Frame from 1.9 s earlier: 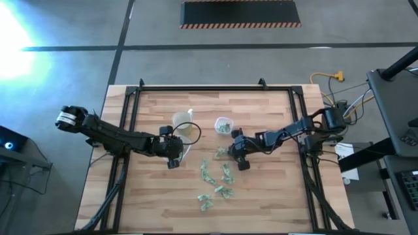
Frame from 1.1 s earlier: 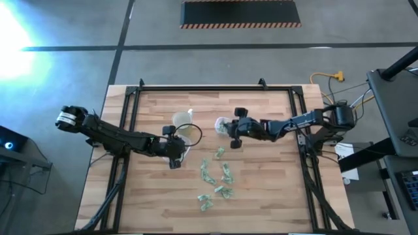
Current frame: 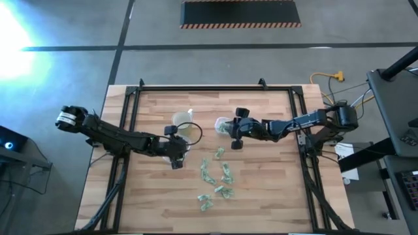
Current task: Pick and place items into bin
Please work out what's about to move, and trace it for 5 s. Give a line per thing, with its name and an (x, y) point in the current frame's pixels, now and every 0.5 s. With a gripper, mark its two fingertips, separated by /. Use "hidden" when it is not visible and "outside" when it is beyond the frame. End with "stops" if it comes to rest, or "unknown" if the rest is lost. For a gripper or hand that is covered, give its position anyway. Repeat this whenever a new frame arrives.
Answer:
robot's left gripper: (187, 143)/(188, 149) (200, 152)/(200, 158) (206, 153)/(206, 159) (206, 156)/(205, 162) (206, 156)/(206, 162) (205, 159)/(204, 165) (208, 157)/(207, 163) (210, 149)/(210, 154) (206, 156)/(205, 162) (205, 158)/(205, 163) (205, 160)/(205, 162)
robot's right gripper: (225, 128)/(226, 123) (228, 135)/(228, 131) (231, 136)/(231, 132) stops

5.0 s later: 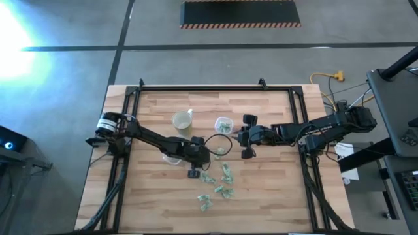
robot's left gripper: (205, 160)/(205, 162) (207, 159)/(207, 159) (204, 158)/(204, 159) (187, 153)/(187, 153) (173, 149)/(173, 150) (174, 150)/(174, 150) (175, 148)/(176, 154) stops
robot's right gripper: (233, 136)/(233, 134) (233, 137)/(233, 134) (234, 137)/(235, 134) (235, 138)/(235, 135) (232, 149)/(232, 146) (227, 158)/(226, 154) (221, 162)/(220, 156) (219, 162)/(217, 154) (219, 158)/(217, 150) (218, 155)/(218, 153) (218, 154)/(218, 154)

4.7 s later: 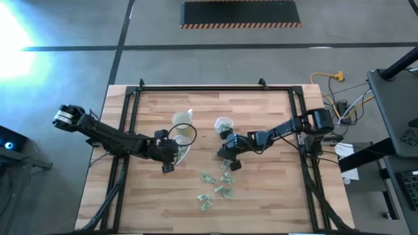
green wrapped candy: (219, 154) (218, 153) (218, 146) (219, 134) stops
robot's right gripper: (218, 155)/(218, 154) (216, 155)/(216, 155) (215, 147)/(215, 147) (220, 132)/(220, 132) (220, 132)/(220, 132) (220, 142)/(219, 142) (221, 136)/(221, 136) (222, 133)/(222, 133) (221, 139)/(221, 137) stops

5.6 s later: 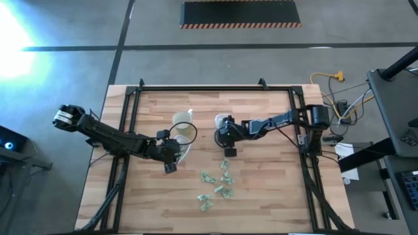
robot's right gripper: (221, 143)/(221, 138) (225, 153)/(225, 149) (226, 153)/(226, 149) (227, 153)/(227, 145) (226, 153)/(225, 145) (225, 157)/(224, 149) (224, 155)/(224, 151) (223, 152)/(223, 152) (222, 129)/(222, 129) (224, 119)/(224, 119) (225, 122)/(225, 117)

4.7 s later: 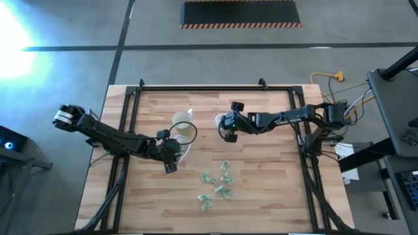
robot's left gripper: (180, 148)/(181, 154) (180, 148)/(181, 154) (191, 157)/(190, 163) (201, 172)/(199, 178) (206, 177)/(203, 183) (205, 177)/(203, 182) (204, 177)/(204, 177) (202, 168)/(202, 168) (184, 154)/(184, 154) (180, 153)/(180, 153) (180, 148)/(181, 152)
robot's right gripper: (225, 120)/(225, 119) (224, 122)/(224, 117) (230, 136)/(230, 131) (237, 142)/(237, 138) stops

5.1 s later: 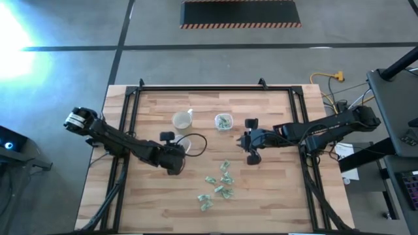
green wrapped candy: (225, 165) (225, 165) (225, 165) (225, 165) (225, 165) (225, 165) (223, 165) (223, 164) (221, 155) (224, 119) (223, 120)
robot's left gripper: (180, 148)/(181, 153) (183, 154)/(184, 159) (183, 156)/(184, 160) (184, 156)/(184, 160) stops
robot's right gripper: (237, 144)/(237, 141) (231, 161)/(231, 159) (225, 160)/(225, 157) (227, 163)/(225, 158) (227, 163)/(226, 158) (227, 163)/(226, 158) (225, 163)/(224, 159) (224, 161)/(224, 160) (221, 155)/(221, 155) (227, 121)/(227, 121) (228, 118)/(228, 118)

